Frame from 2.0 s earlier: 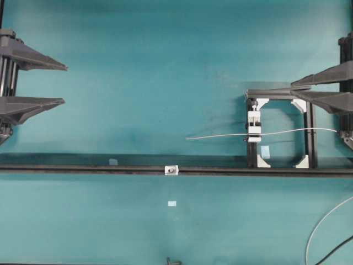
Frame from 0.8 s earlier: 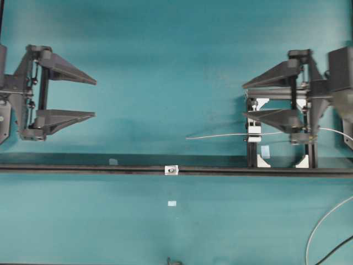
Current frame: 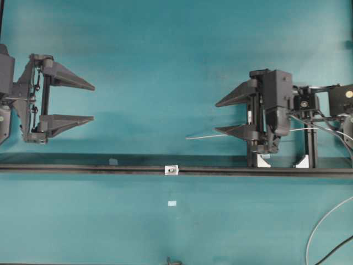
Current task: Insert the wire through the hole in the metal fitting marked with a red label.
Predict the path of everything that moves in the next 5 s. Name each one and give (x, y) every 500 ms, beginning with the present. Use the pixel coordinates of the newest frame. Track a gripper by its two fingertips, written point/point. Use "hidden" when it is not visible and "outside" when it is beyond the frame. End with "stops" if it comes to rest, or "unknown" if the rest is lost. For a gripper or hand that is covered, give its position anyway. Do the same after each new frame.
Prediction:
thin white wire: (267, 134) (267, 134) (267, 134) (267, 134) (267, 134) (267, 134) (267, 133) (267, 133) (268, 133) (271, 132) (274, 130)
robot's left gripper: (95, 92)/(94, 119) (95, 92)/(94, 119) (101, 93)/(100, 119) (105, 91)/(105, 118) (105, 91)/(105, 117) (105, 91)/(105, 117) (105, 91)/(105, 117) (105, 91)/(105, 117) (105, 90)/(105, 116) (108, 84)/(109, 110) (99, 83)/(98, 112)
robot's right gripper: (220, 132)/(222, 103) (215, 143)/(216, 115) (211, 149)/(214, 122) (213, 150)/(215, 124) (207, 149)/(209, 126) (211, 145)/(213, 128) (210, 143)/(212, 128) (209, 134)/(209, 133) (211, 130)/(211, 129) (222, 118)/(222, 117) (226, 125)/(226, 124)

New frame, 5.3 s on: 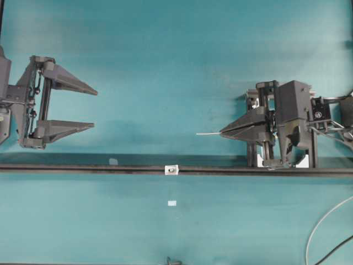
thin white wire: (276, 130) (271, 140) (271, 145) (270, 149) (270, 152) (270, 153) (268, 153) (268, 153) (267, 153) stops
robot's left gripper: (98, 98)/(95, 126) (105, 110)/(101, 138) (115, 113)/(112, 139) (120, 119)/(116, 145) stops
robot's right gripper: (227, 133)/(227, 132) (218, 142)/(218, 142) (204, 159)/(205, 158) (207, 165)/(207, 164) (208, 168)/(208, 167) (207, 171)/(208, 170) (206, 169)/(206, 168) (206, 169)/(206, 168) (206, 169)/(206, 168) (203, 170)/(203, 169) (201, 171)/(201, 170)

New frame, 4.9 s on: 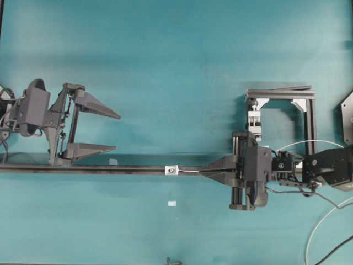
thin white wire: (266, 155) (264, 158) (262, 159) (260, 160) (259, 160) (258, 160) (257, 160) (255, 160) stops
robot's left gripper: (118, 120)/(115, 146) (120, 121)/(117, 147) (126, 123)/(123, 149) (132, 126)/(130, 151) (135, 128)/(133, 152) (136, 129)/(134, 153) (147, 134)/(146, 157) (151, 141)/(148, 164) (155, 154)/(153, 177) (157, 156)/(156, 178) (159, 161)/(158, 174)
robot's right gripper: (202, 171)/(202, 170) (196, 171)/(196, 170) (191, 173)/(191, 172) (190, 174)/(190, 173) (186, 175)/(186, 174) (186, 175)/(186, 174) (184, 175)/(184, 174) (181, 175)/(181, 174) stops

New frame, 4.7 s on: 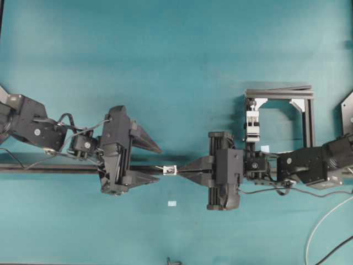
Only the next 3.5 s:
thin white wire: (254, 161) (254, 161) (254, 161) (254, 160) (251, 163) (240, 171) (228, 183) (224, 182)
robot's left gripper: (159, 156)/(157, 179) (158, 167)/(158, 169) (158, 168)/(158, 168) (158, 168)/(158, 168) (155, 168)/(155, 168) (125, 166)/(125, 166) (97, 160)/(97, 160) (91, 158)/(91, 158)
robot's right gripper: (181, 174)/(181, 174) (181, 174)/(181, 174) (181, 175)/(181, 174) (180, 179)/(180, 171) (178, 200)/(179, 163) stops

